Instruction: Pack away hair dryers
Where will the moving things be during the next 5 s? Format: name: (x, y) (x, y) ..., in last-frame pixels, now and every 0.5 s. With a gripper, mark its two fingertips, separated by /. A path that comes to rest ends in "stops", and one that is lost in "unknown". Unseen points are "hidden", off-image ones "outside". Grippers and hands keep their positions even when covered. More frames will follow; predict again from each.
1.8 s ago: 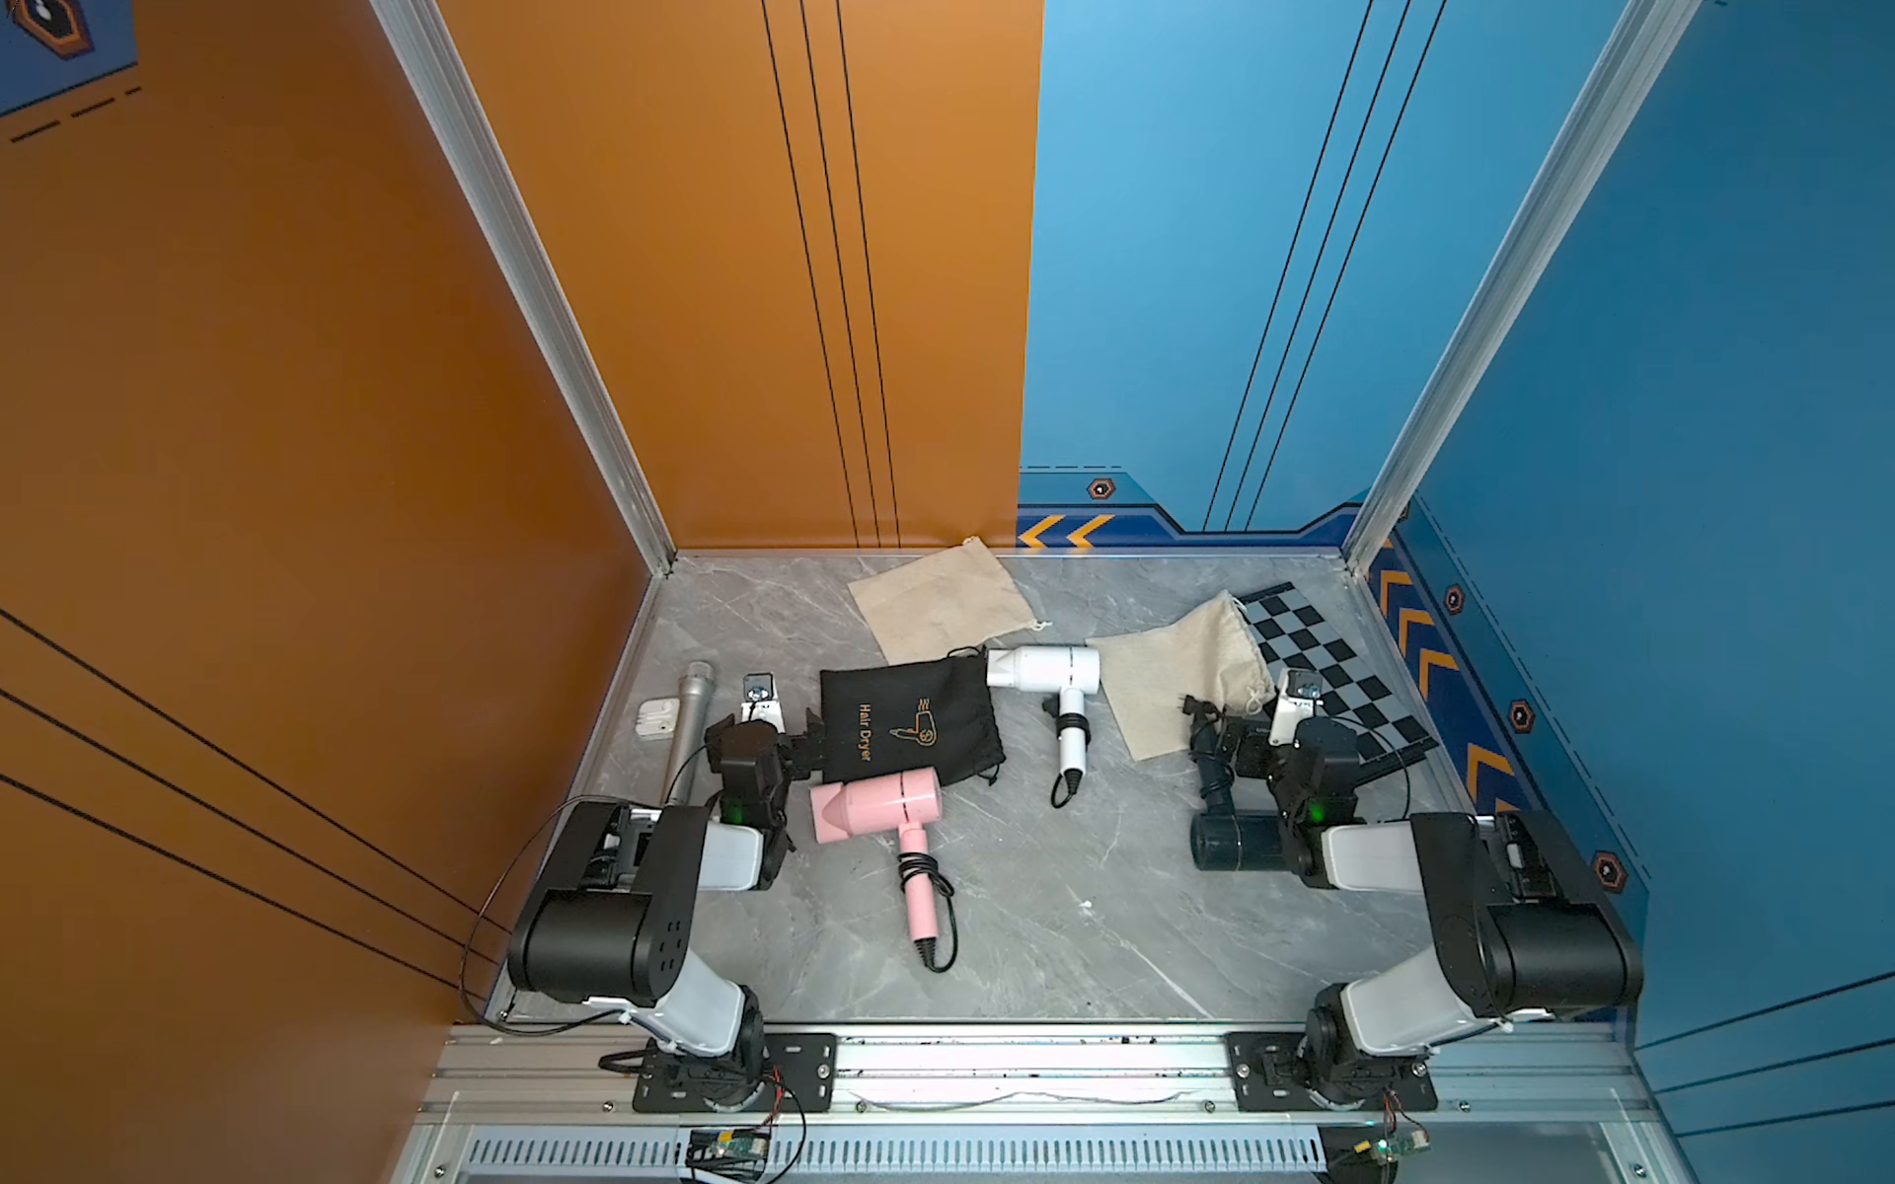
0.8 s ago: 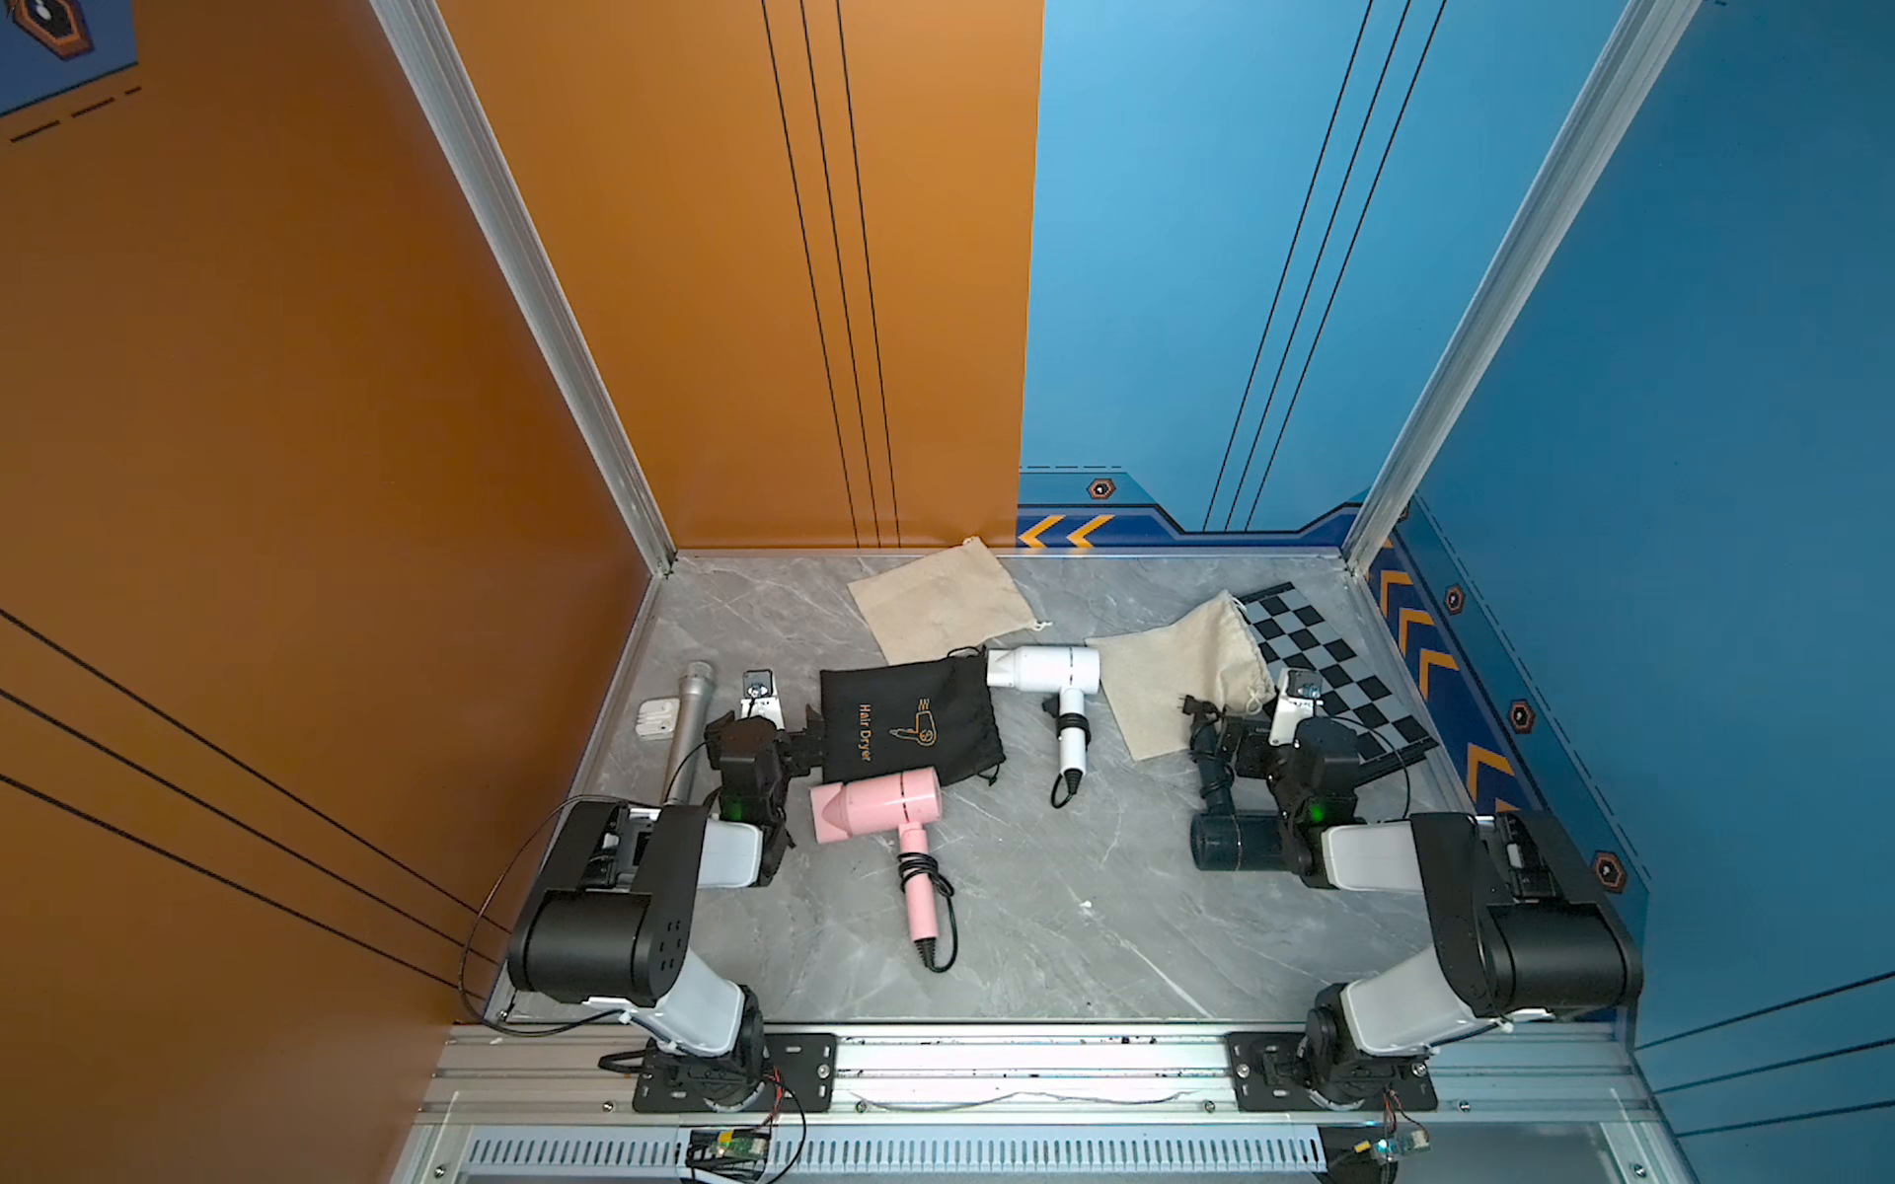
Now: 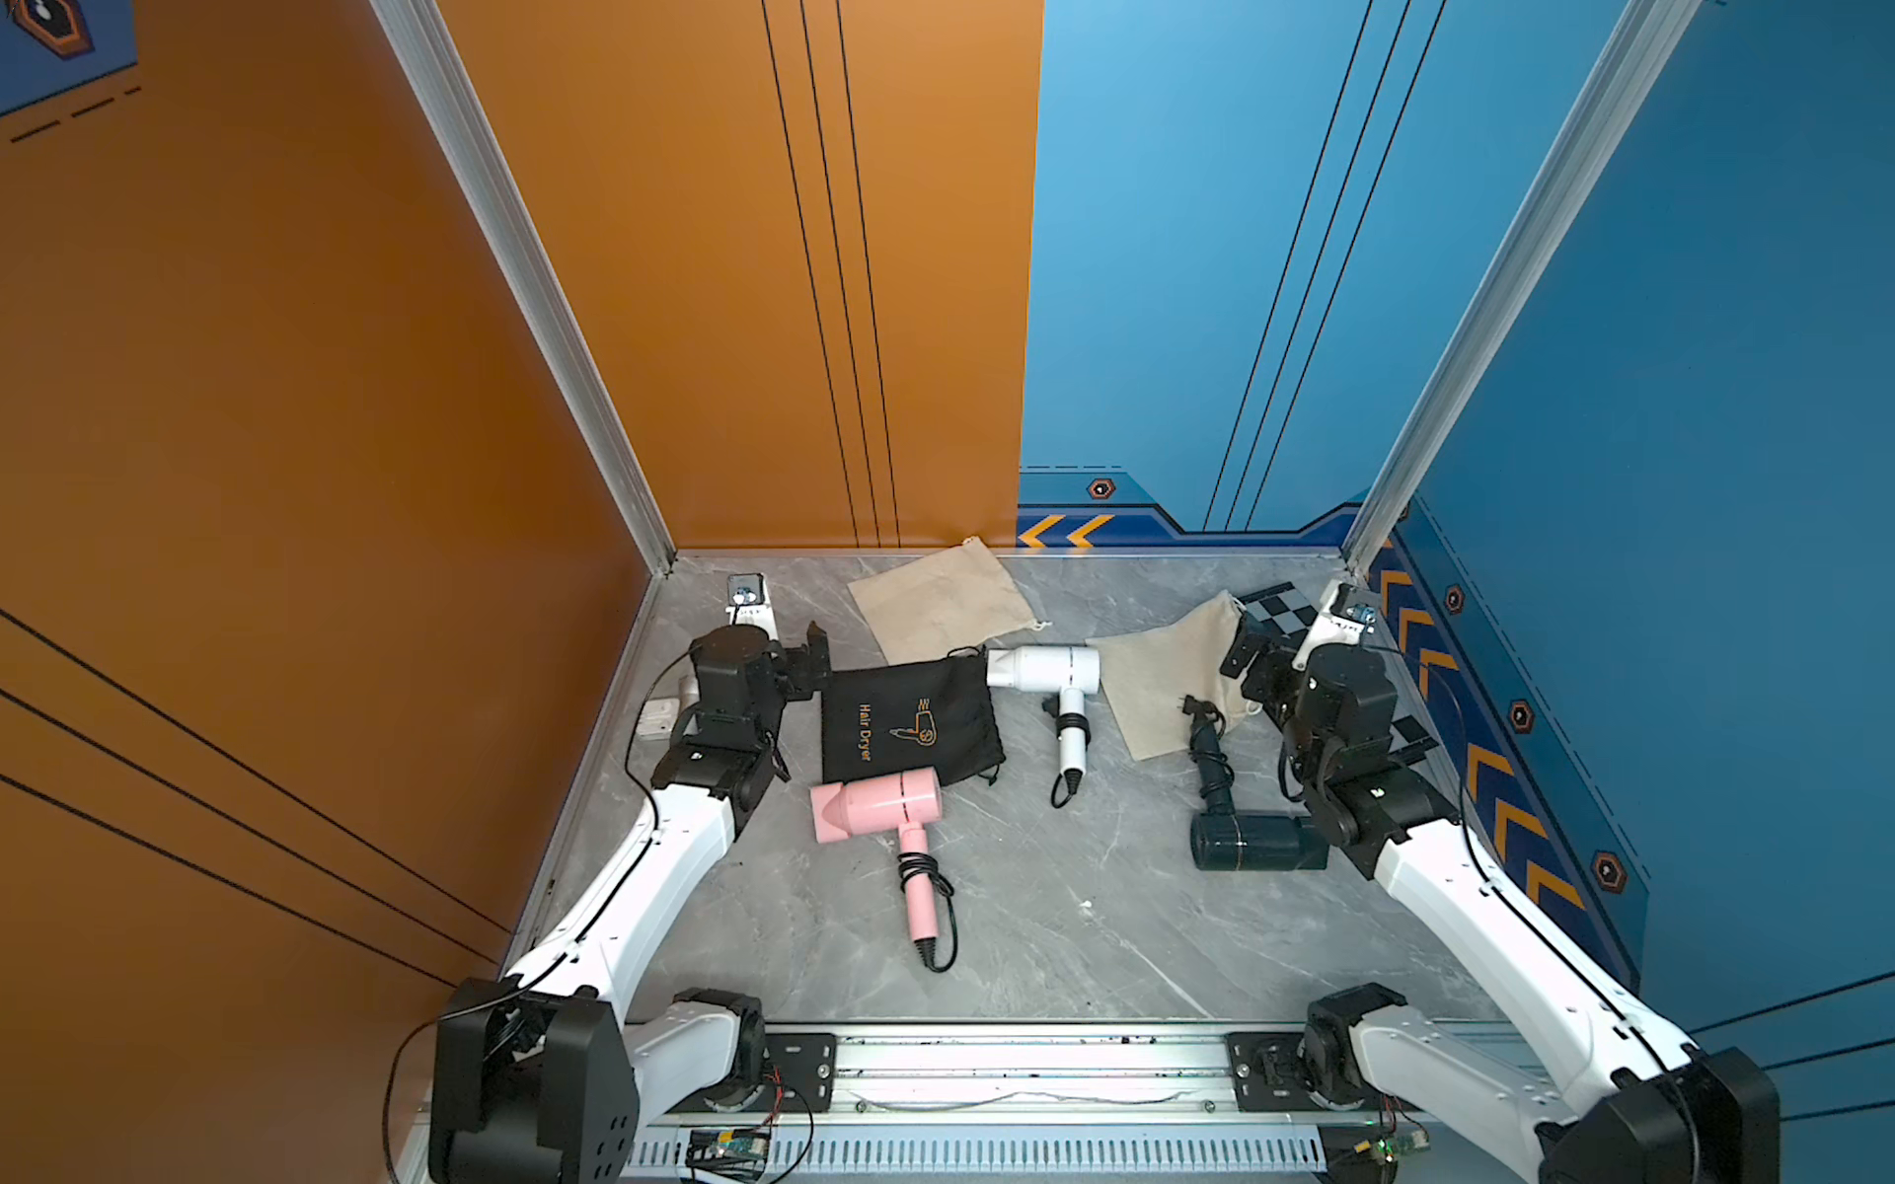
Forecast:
pink hair dryer: (891, 835) (891, 835) (891, 835) (891, 835) (888, 835) (900, 792) (937, 727) (961, 684) (967, 655) stops
robot's left gripper: (733, 633)/(813, 628) (807, 675)/(882, 682) (738, 683)/(806, 660) (713, 693)/(778, 662) (710, 694)/(773, 661) (711, 690)/(774, 656) (723, 650)/(786, 620) (827, 669)/(854, 624) (839, 669)/(867, 634) (888, 614)/(922, 610) (943, 640)/(977, 647)
robot's right gripper: (1245, 617)/(1326, 642) (1050, 732)/(1123, 723) (919, 836)/(985, 804) (897, 894)/(952, 861) (901, 888)/(943, 867) (908, 864)/(939, 850) (952, 738)/(983, 736) (980, 704)/(1009, 707) (1002, 686)/(1027, 680) (1028, 686)/(1051, 671) (1019, 685)/(1039, 667)

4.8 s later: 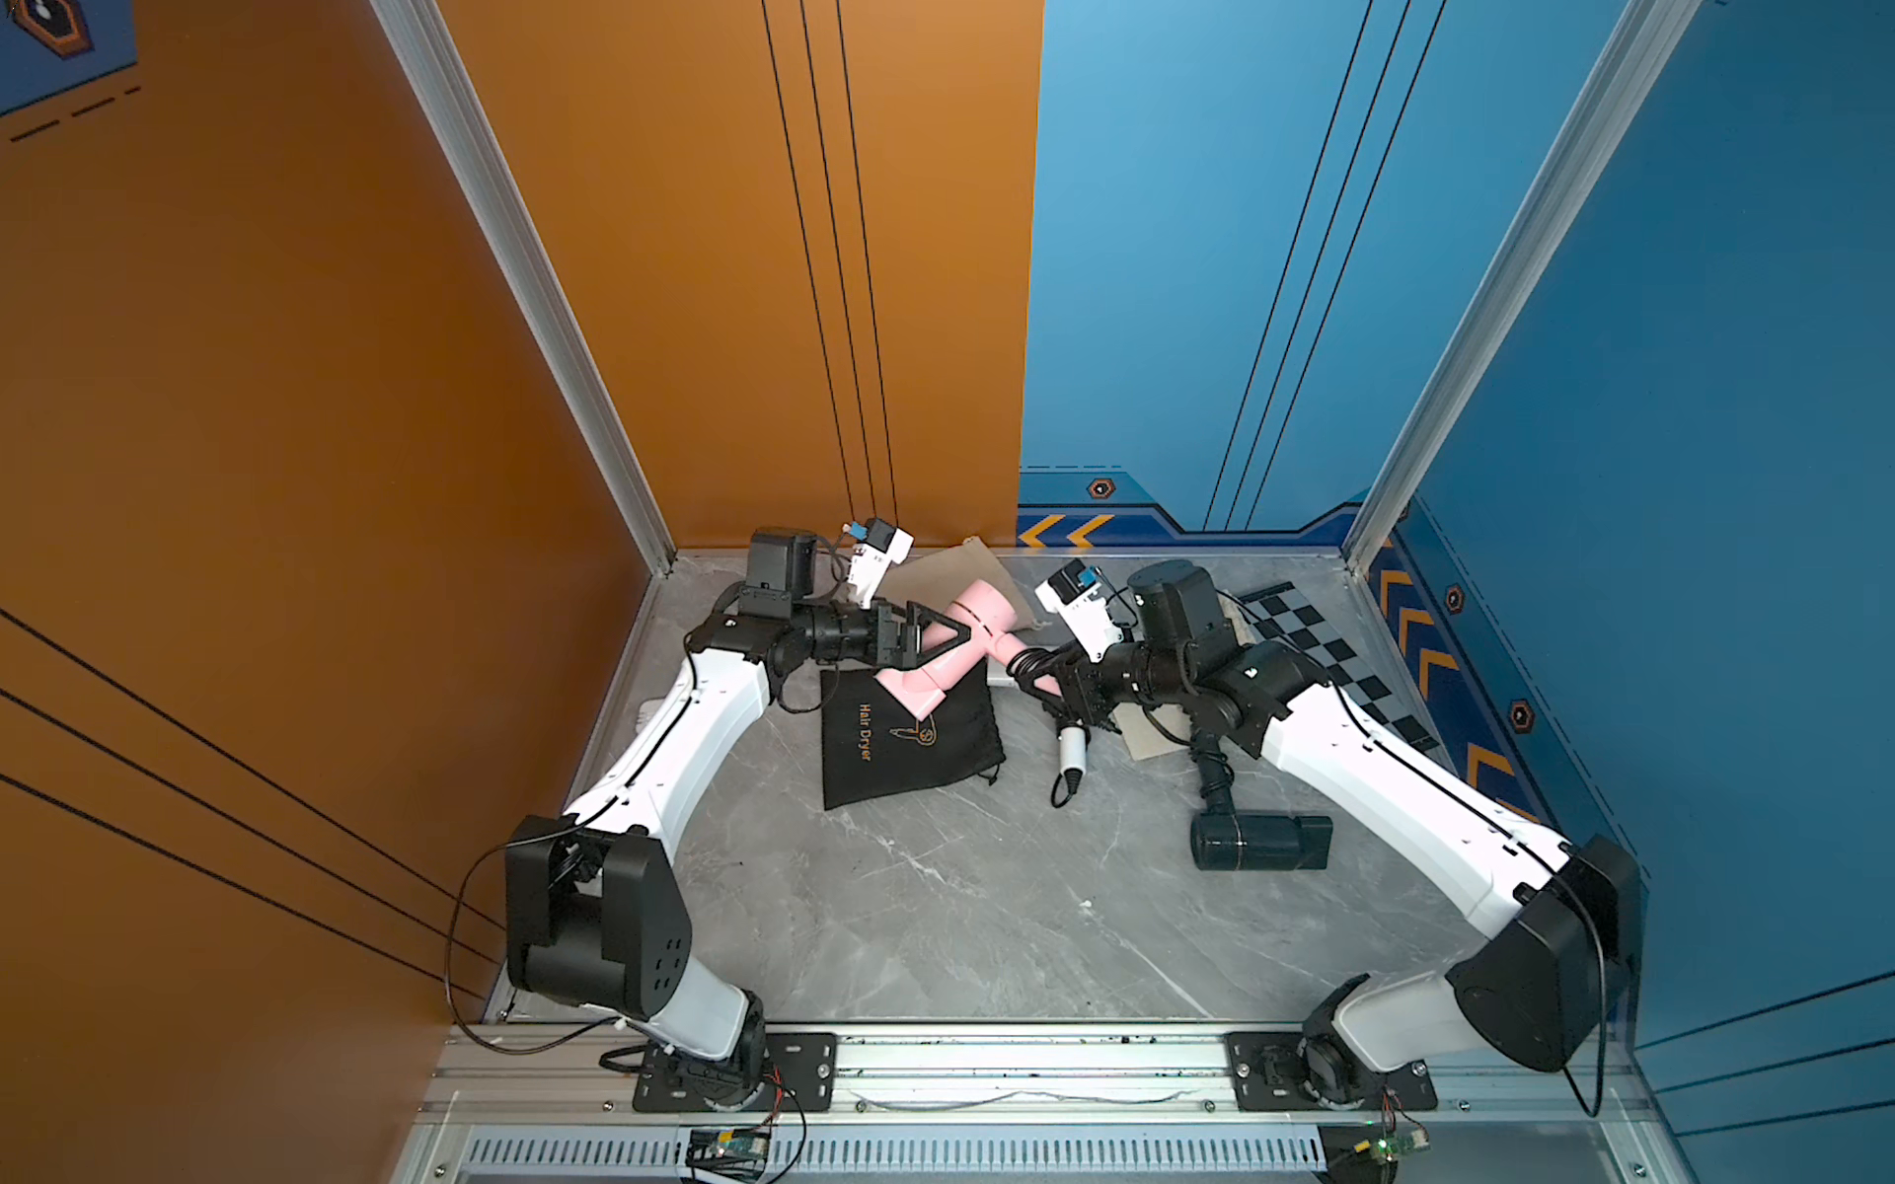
pink hair dryer: (968, 654) (962, 660) (958, 652) (953, 642) (946, 643) (941, 657) (939, 656) (939, 653) (939, 649) (941, 658) (995, 601)
robot's left gripper: (931, 626)/(967, 633) (957, 652)/(983, 658) (955, 647)/(981, 652) (939, 649)/(970, 647) (923, 649)/(959, 641) (919, 659)/(956, 649) (915, 660)/(953, 651) (912, 658)/(951, 649) (910, 654)/(951, 643) (876, 579)/(925, 568) (873, 582)/(923, 599)
robot's right gripper: (1022, 682)/(1043, 665) (1018, 685)/(1038, 666) (1015, 678)/(1036, 658) (1015, 652)/(1061, 606) (1015, 714)/(1051, 648) (1009, 701)/(1024, 647) (1009, 681)/(1016, 645) (1004, 644)/(1008, 622) (1005, 641)/(1010, 619) (1011, 673)/(1020, 645) (1029, 665)/(1043, 642)

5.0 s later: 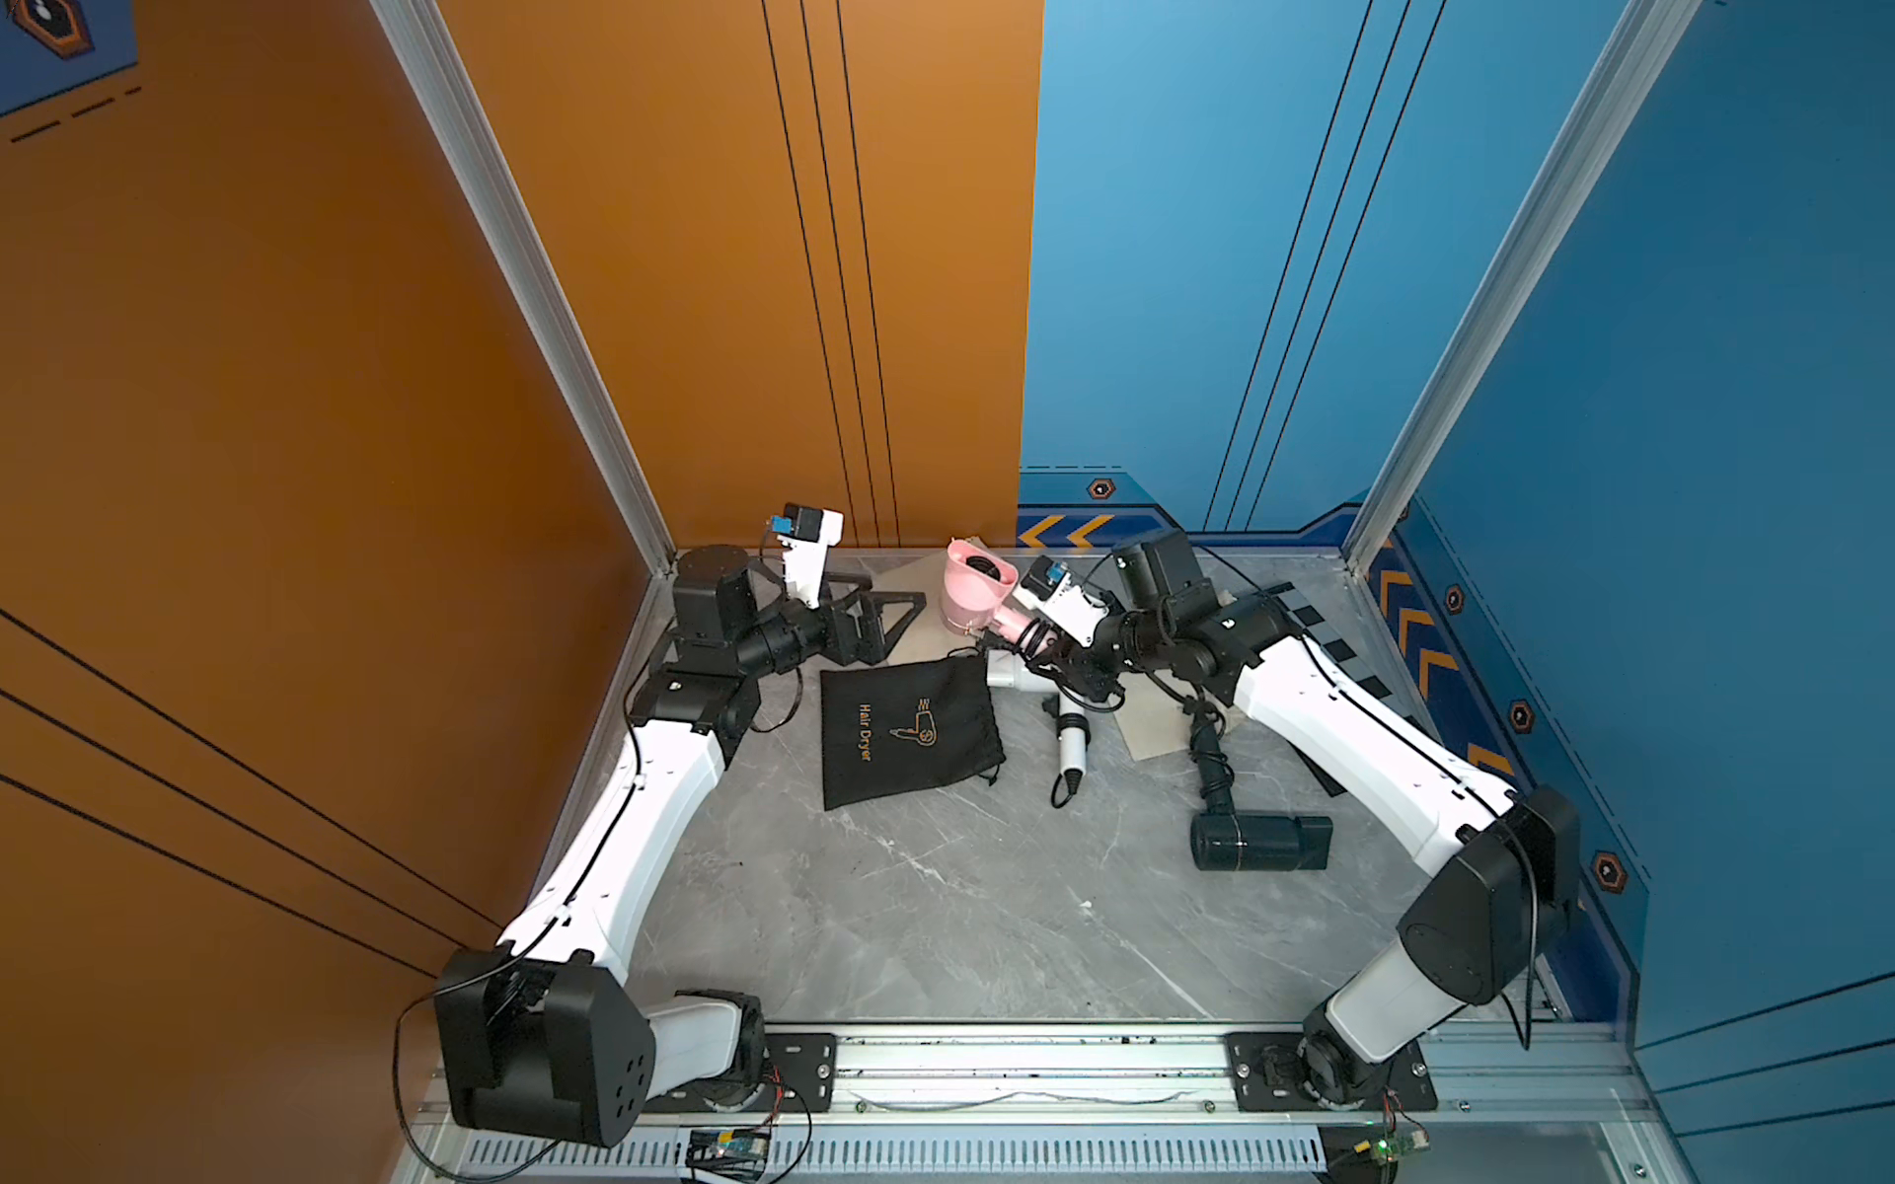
pink hair dryer: (995, 601) (995, 583) (992, 586) (974, 592) (974, 592) (971, 595) (966, 580) (951, 587) (945, 588) (951, 594) (972, 589)
robot's left gripper: (873, 582)/(923, 599) (920, 580)/(978, 631) (916, 539)/(981, 587) (939, 536)/(1001, 586) (942, 540)/(997, 584) (869, 504)/(923, 548) (894, 509)/(920, 549) (918, 520)/(937, 565) (944, 536)/(958, 581) (953, 541)/(963, 576) (982, 536)/(988, 574)
robot's right gripper: (1029, 665)/(1043, 642) (1013, 666)/(1025, 654) (1002, 674)/(1014, 663) (987, 671)/(999, 661) (987, 674)/(999, 664) (989, 679)/(999, 668) (988, 667)/(993, 651) (972, 679)/(976, 662) (968, 669)/(973, 653) (977, 680)/(982, 665) (1009, 669)/(1014, 651)

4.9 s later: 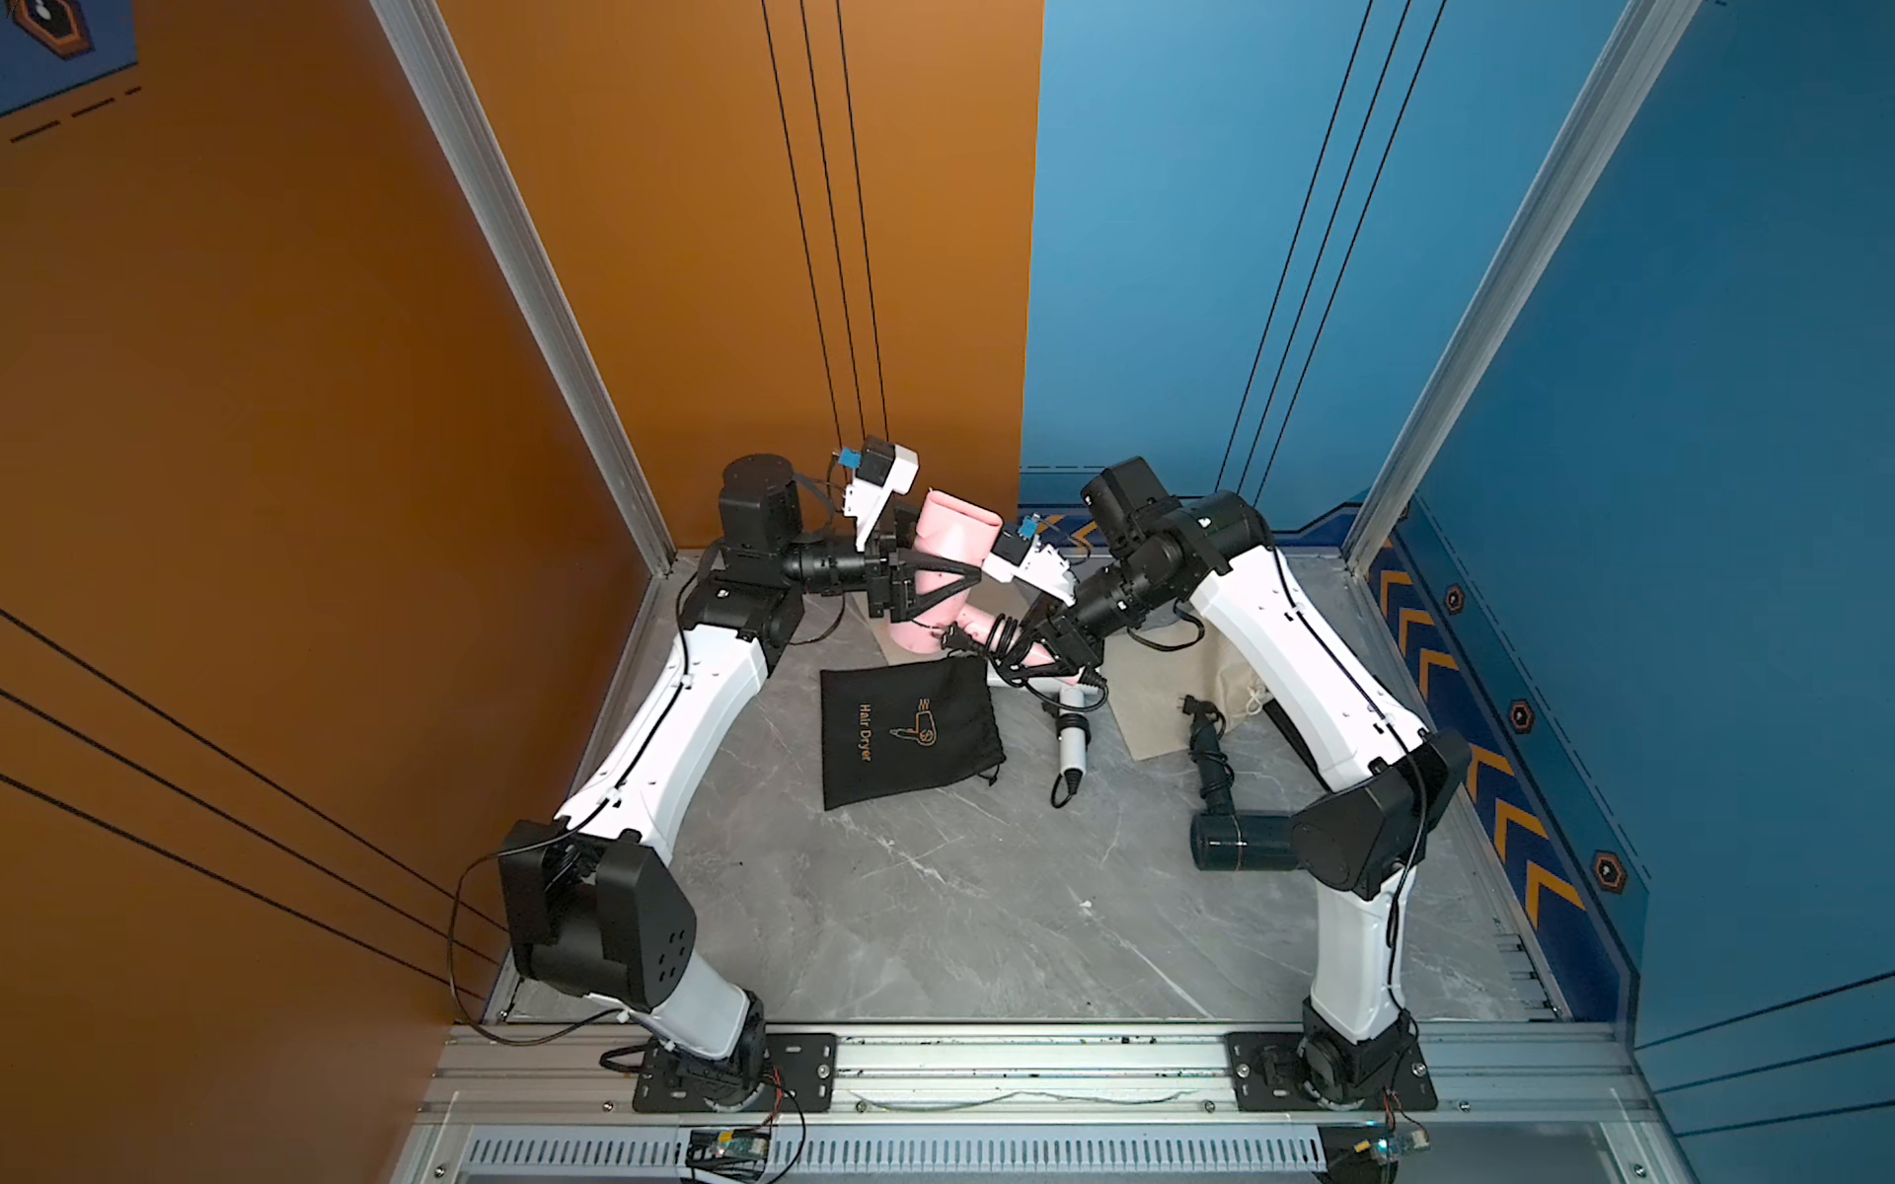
pink hair dryer: (965, 592) (995, 580) (990, 575) (987, 570) (981, 564) (978, 559) (976, 554) (973, 551) (964, 553) (959, 565) (956, 567)
robot's left gripper: (973, 539)/(980, 577) (1010, 526)/(1013, 566) (1004, 519)/(1009, 560) (998, 516)/(1005, 554) (989, 508)/(1000, 558) (982, 507)/(992, 557) (985, 514)/(993, 550) (960, 503)/(976, 535) (935, 492)/(963, 523) (943, 522)/(979, 554) (927, 521)/(968, 552)
robot's right gripper: (1000, 673)/(1005, 656) (1034, 658)/(1040, 639) (1028, 649)/(1035, 626) (1025, 629)/(1030, 611) (1020, 624)/(1024, 607) (1018, 614)/(1023, 598) (1015, 615)/(1019, 599) (1039, 552)/(1057, 536) (1162, 509)/(1175, 543) (1086, 525)/(1086, 566) (1064, 551)/(1061, 594)

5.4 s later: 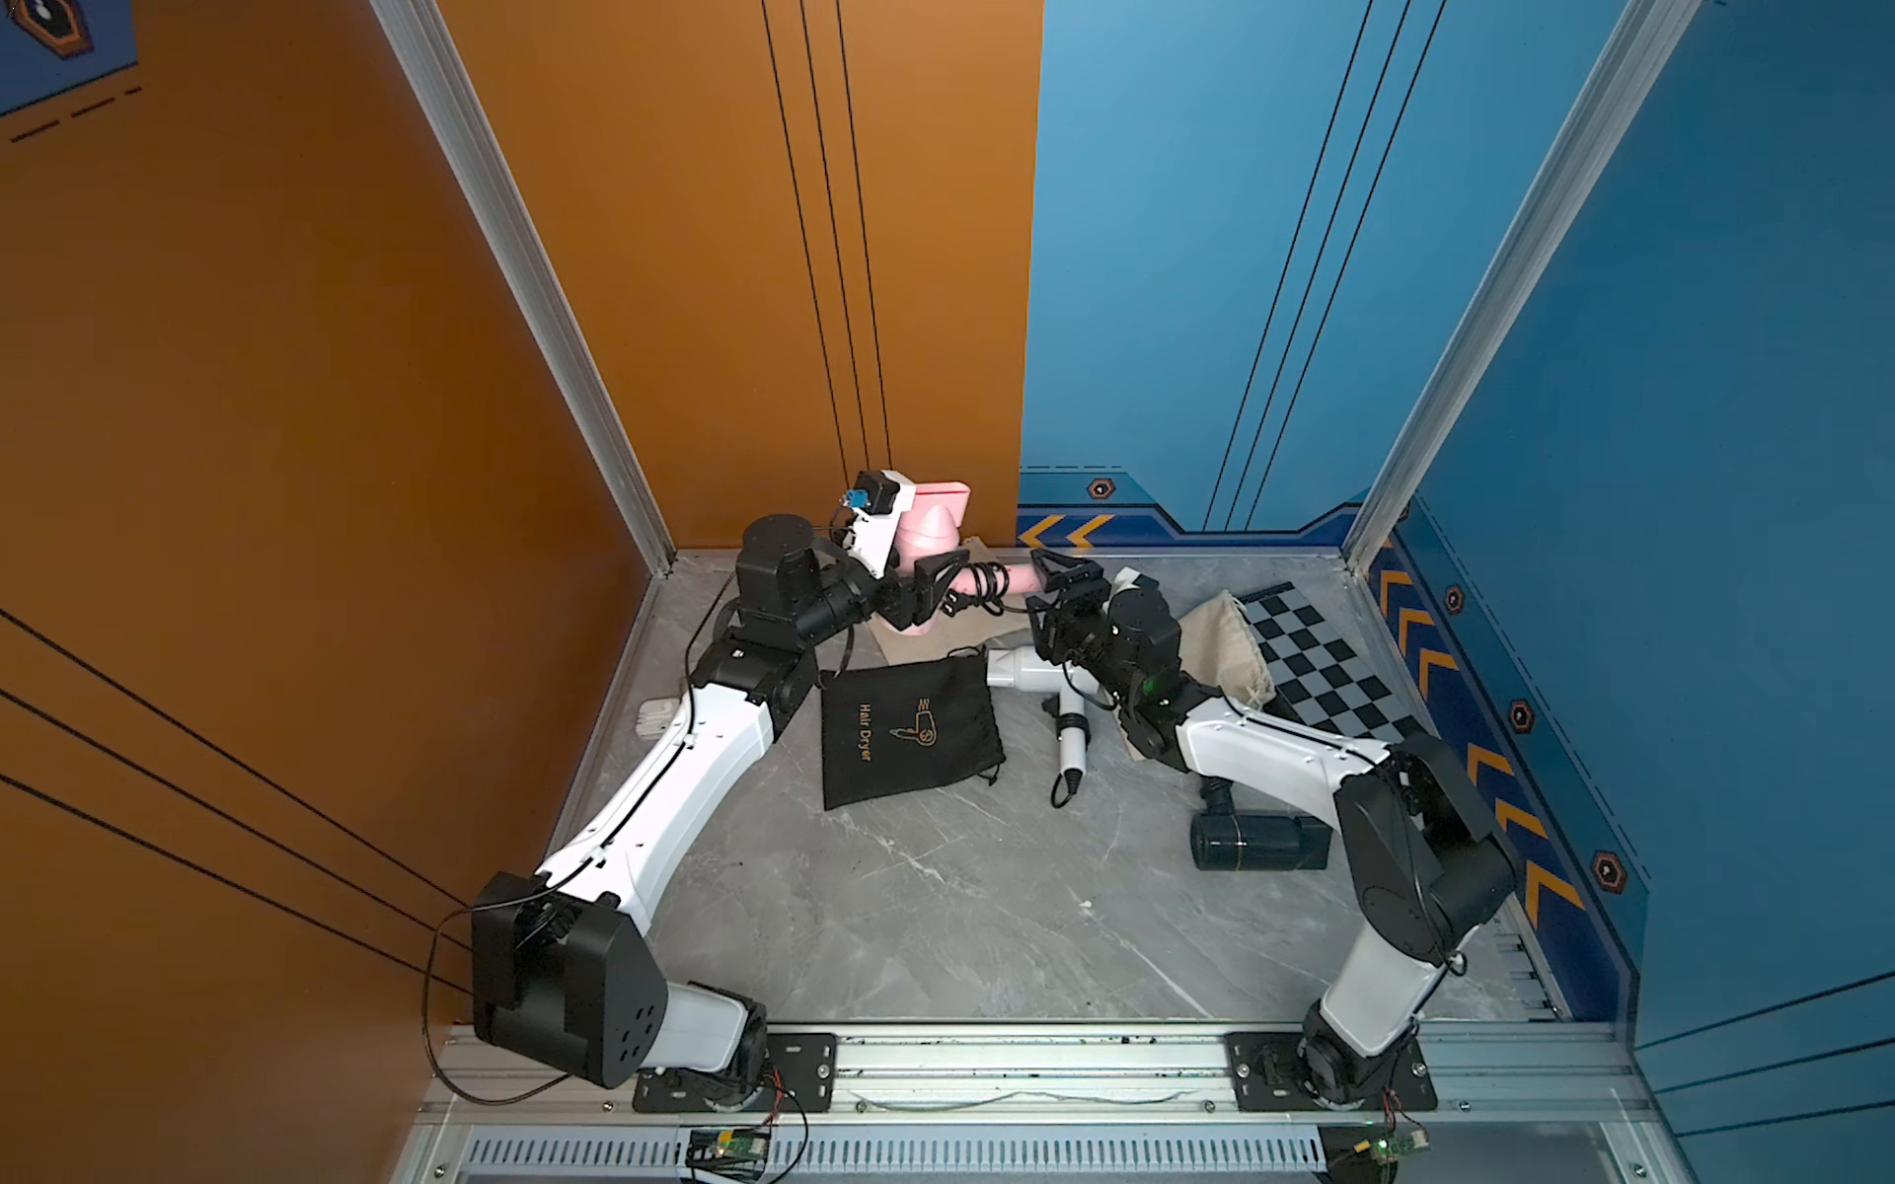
robot's left gripper: (926, 523)/(967, 554) (936, 532)/(976, 564) (934, 535)/(975, 563) (932, 536)/(974, 561) (938, 550)/(978, 576) (942, 556)/(981, 581) (938, 551)/(978, 576) (959, 551)/(996, 580) stops
robot's right gripper: (1035, 552)/(1029, 597) (1010, 550)/(1006, 574) (1016, 536)/(1016, 555) (1018, 512)/(1027, 529) (993, 522)/(1011, 533) (969, 524)/(993, 526) (957, 532)/(1004, 533) (993, 529)/(1033, 544) (1019, 514)/(1037, 526) (1015, 518)/(1029, 524) (1002, 517)/(1019, 519)

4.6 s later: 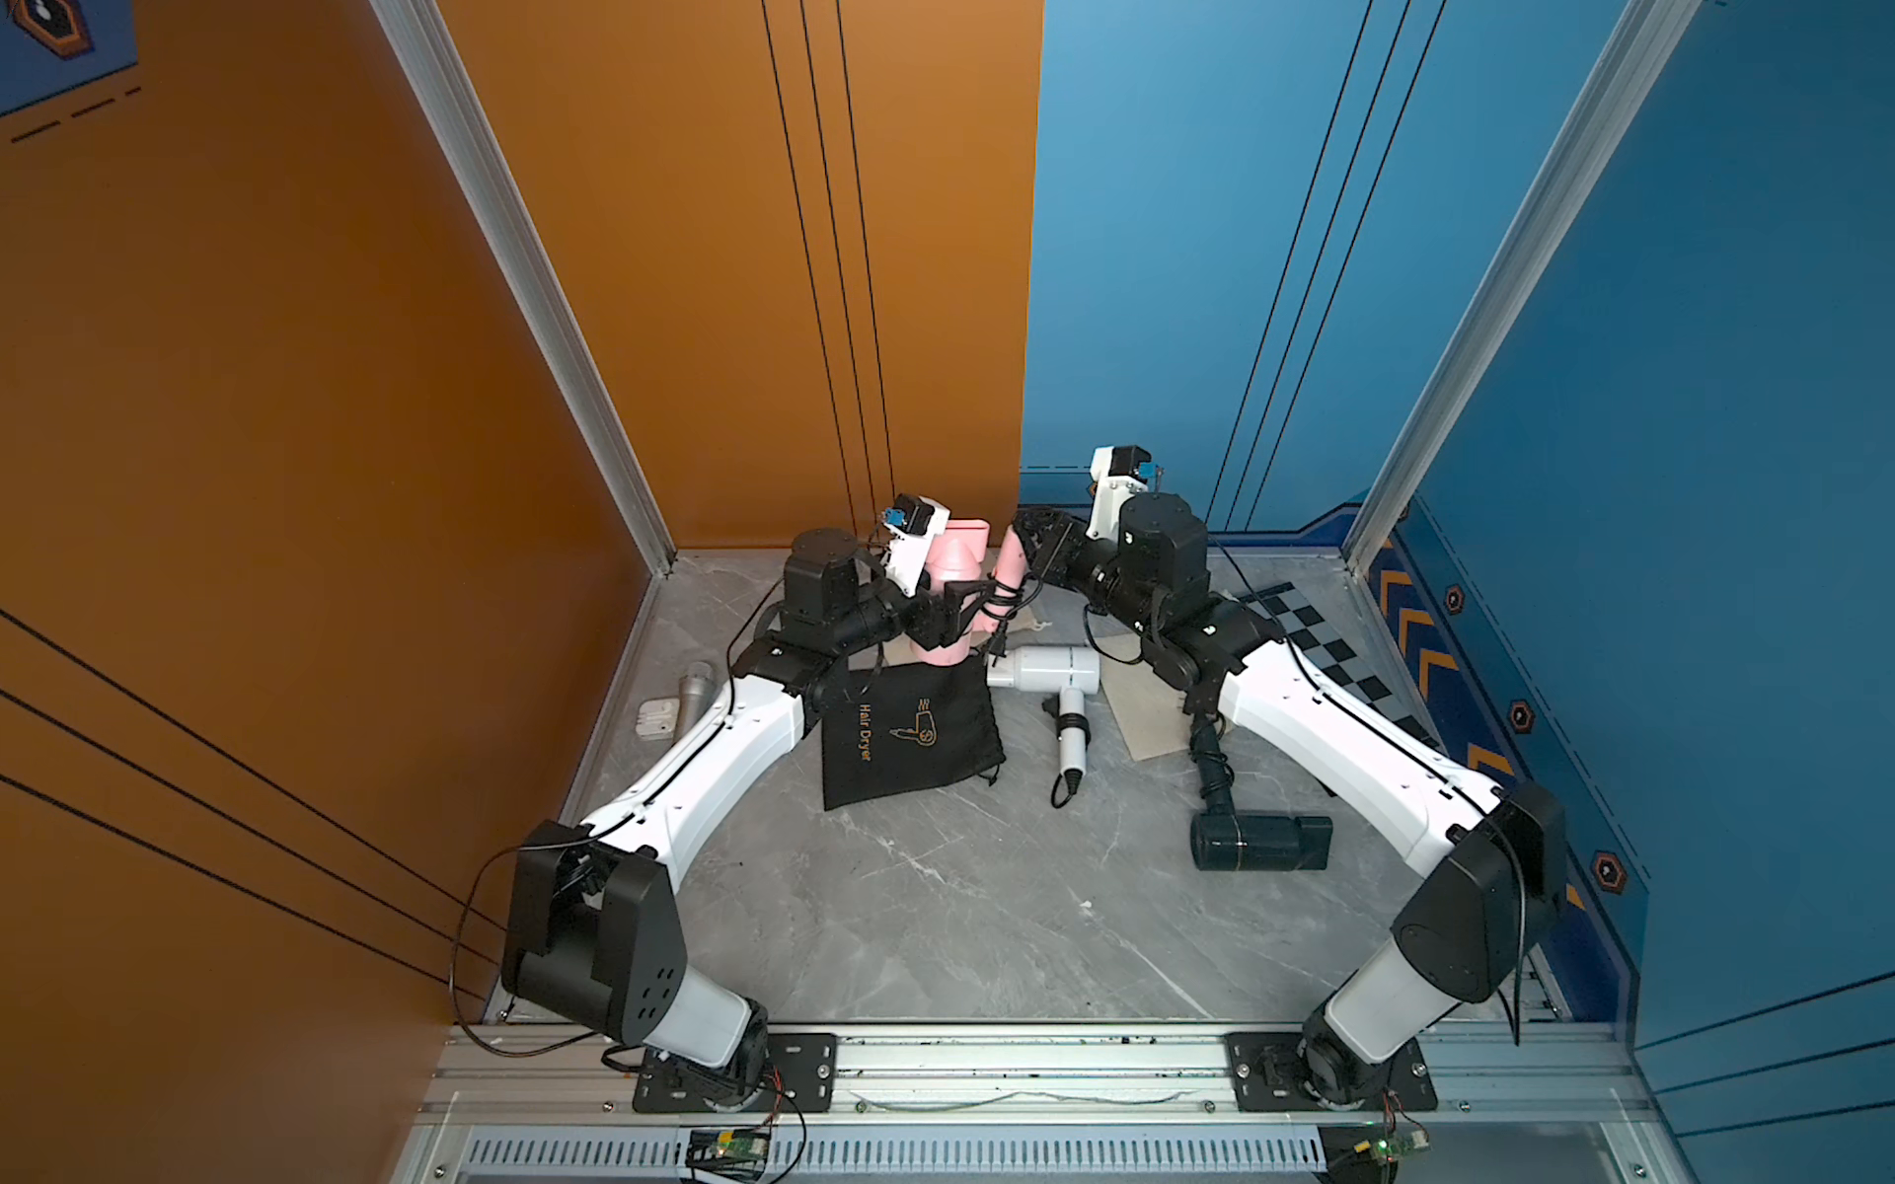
pink hair dryer: (968, 586) (965, 586) (971, 596) (970, 579) (963, 573) (953, 566) (969, 572) (974, 580) (980, 578) (1027, 567) (1102, 577)
robot's left gripper: (959, 561)/(996, 588) (957, 563)/(994, 589) (967, 572)/(1001, 599) (965, 554)/(991, 579) (968, 551)/(989, 577) (959, 542)/(983, 563) (979, 550)/(1000, 574) (983, 554)/(1001, 580) (981, 557)/(1001, 580) (939, 526)/(978, 555) (905, 610)/(959, 595)
robot's right gripper: (1014, 518)/(1029, 524) (1002, 518)/(1019, 520) (1006, 522)/(1043, 528) (1048, 534)/(1080, 530) (1006, 566)/(1033, 552) (1011, 539)/(1012, 538) (1000, 534)/(1013, 527) (996, 536)/(1004, 530) (995, 536)/(1001, 531) (1058, 523)/(1063, 523) (1137, 557)/(1147, 563)

